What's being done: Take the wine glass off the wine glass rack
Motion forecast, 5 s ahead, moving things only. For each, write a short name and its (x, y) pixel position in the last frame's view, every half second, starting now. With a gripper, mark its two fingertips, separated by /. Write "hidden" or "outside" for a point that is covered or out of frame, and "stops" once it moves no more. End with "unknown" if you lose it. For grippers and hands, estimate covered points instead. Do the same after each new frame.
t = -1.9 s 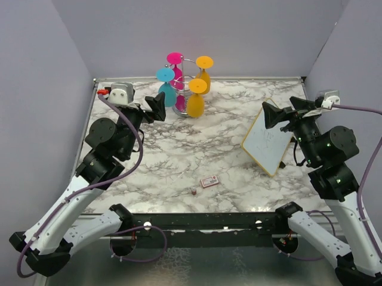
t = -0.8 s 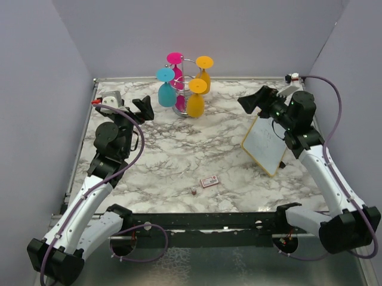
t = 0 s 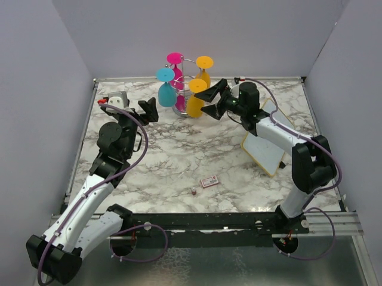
yellow plastic wine glass: (196, 100) (196, 100) (196, 100) (197, 101) (196, 100) (195, 100) (196, 102) (199, 106) (215, 109) (205, 124) (200, 126)
robot's left gripper: (129, 99)/(154, 97) (130, 99)/(155, 98) (129, 99)/(154, 98) (129, 99)/(153, 98) (129, 99)/(153, 98) (130, 100)/(154, 98) (131, 100)/(155, 99) (134, 101)/(158, 100) (145, 106)/(167, 105) (156, 112)/(178, 114) (162, 106)/(182, 107)
robot's right gripper: (196, 95)/(202, 108) (199, 87)/(201, 100) (201, 86)/(201, 94) (201, 87)/(201, 91) (201, 89)/(201, 90) (200, 91)/(200, 92) (202, 94)/(202, 95) (202, 105)/(203, 105) (214, 125)/(215, 125) (214, 151)/(214, 150) (212, 146)/(212, 146)

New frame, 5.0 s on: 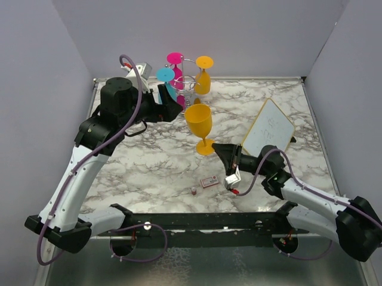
yellow plastic wine glass: (200, 126) (193, 132) (189, 136) (183, 137) (139, 118) (114, 106) (109, 105) (106, 105) stops
robot's left gripper: (163, 107)/(182, 107) (170, 122)/(184, 123) (174, 131)/(179, 131) (172, 133)/(173, 133) (126, 114)/(126, 114) (99, 104)/(100, 104) (97, 107)/(97, 107) (86, 113)/(95, 106) (82, 106)/(96, 95) (126, 92)/(144, 87) (146, 88)/(161, 86)
robot's right gripper: (211, 146)/(212, 146) (207, 150)/(207, 149) (205, 152)/(204, 152) (204, 153)/(203, 149) (205, 156)/(203, 144) (201, 156)/(202, 138) (193, 152)/(199, 127) (192, 140)/(205, 119) (195, 140)/(210, 120) (202, 133)/(221, 119) (202, 126)/(221, 114)

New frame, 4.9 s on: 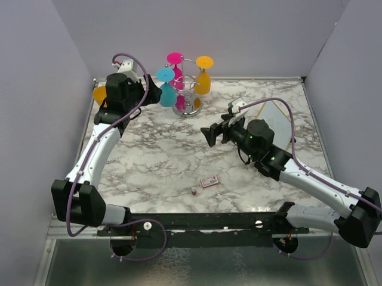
blue plastic wine glass: (167, 89) (167, 89) (167, 89) (167, 89) (165, 89) (163, 90) (157, 89) (152, 94) (160, 112) (174, 120) (181, 125)
robot's left gripper: (144, 92)/(160, 90) (145, 84)/(155, 75) (155, 83)/(159, 76) (156, 77)/(159, 72) (157, 76)/(158, 73) (156, 74)/(156, 74) (148, 72)/(148, 71) (137, 81)/(137, 81) (156, 105)/(156, 105) (168, 117)/(169, 117) (175, 121)/(175, 121)
robot's right gripper: (202, 127)/(221, 115) (209, 124)/(230, 113) (217, 122)/(239, 111) (220, 122)/(242, 111) (220, 122)/(242, 110) (220, 122)/(242, 111) (220, 122)/(242, 110) (218, 122)/(240, 111) (186, 124)/(199, 114) (187, 128)/(189, 125) (187, 130)/(187, 129)

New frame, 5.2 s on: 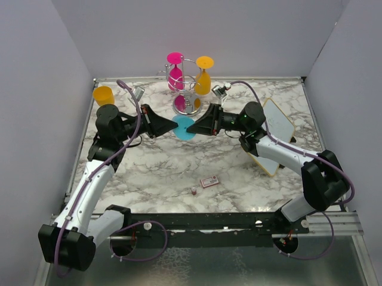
blue plastic wine glass: (184, 127) (192, 121) (203, 123) (202, 136) (198, 139) (194, 141) (167, 129) (128, 114) (106, 111) (99, 117) (101, 118)
robot's left gripper: (178, 123)/(178, 123) (172, 123)/(180, 129) (169, 119)/(180, 125) (173, 115)/(183, 117) (184, 131)/(192, 133) (185, 134)/(185, 134) (160, 105)/(160, 105) (114, 105)/(115, 105) (93, 116)/(93, 116) (86, 119)/(87, 119) (88, 120)/(89, 119)
robot's right gripper: (187, 129)/(187, 129) (191, 133)/(191, 132) (214, 159)/(214, 158) (212, 161)/(212, 161) (209, 158)/(209, 157) (209, 159)/(208, 157) (207, 165)/(203, 148) (197, 125)/(214, 105) (196, 104)/(218, 93) (199, 110)/(221, 101) (199, 110)/(221, 100)

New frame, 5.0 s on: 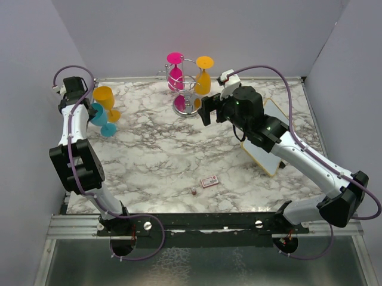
robot's left gripper: (88, 120)/(89, 119) (86, 123)/(91, 119) (76, 119)/(92, 107) (132, 109)/(150, 106) (145, 121)/(162, 121) (149, 121)/(166, 122) stops
robot's right gripper: (199, 110)/(221, 100) (199, 110)/(221, 100) (199, 113)/(221, 103) (206, 125)/(226, 115) (215, 89)/(231, 91) (210, 68)/(215, 77) (212, 62)/(215, 69) (211, 63)/(213, 67) (211, 63)/(211, 65) (211, 63)/(211, 64) (213, 58)/(213, 59)

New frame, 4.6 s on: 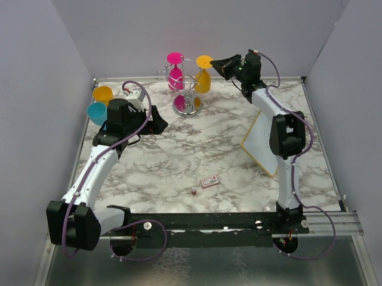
yellow plastic wine glass: (203, 76) (206, 72) (210, 68) (212, 78) (213, 92) (204, 111) (195, 121) (196, 125) (188, 140) (189, 140) (188, 143)
robot's left gripper: (151, 123)/(167, 124) (151, 123)/(168, 124) (151, 123)/(168, 124) (151, 123)/(168, 124) (152, 123)/(168, 124) (153, 125)/(169, 125) (150, 125)/(167, 125) (154, 123)/(169, 120) (159, 116)/(173, 112) (168, 132)/(180, 131) (173, 136)/(179, 135)
robot's right gripper: (211, 63)/(211, 64) (214, 55)/(214, 55) (218, 54)/(218, 55) (237, 52)/(237, 53) (240, 72)/(240, 72) (208, 109)/(208, 108) (191, 139)/(191, 138) (200, 156)/(200, 155) (199, 167)/(199, 167) stops

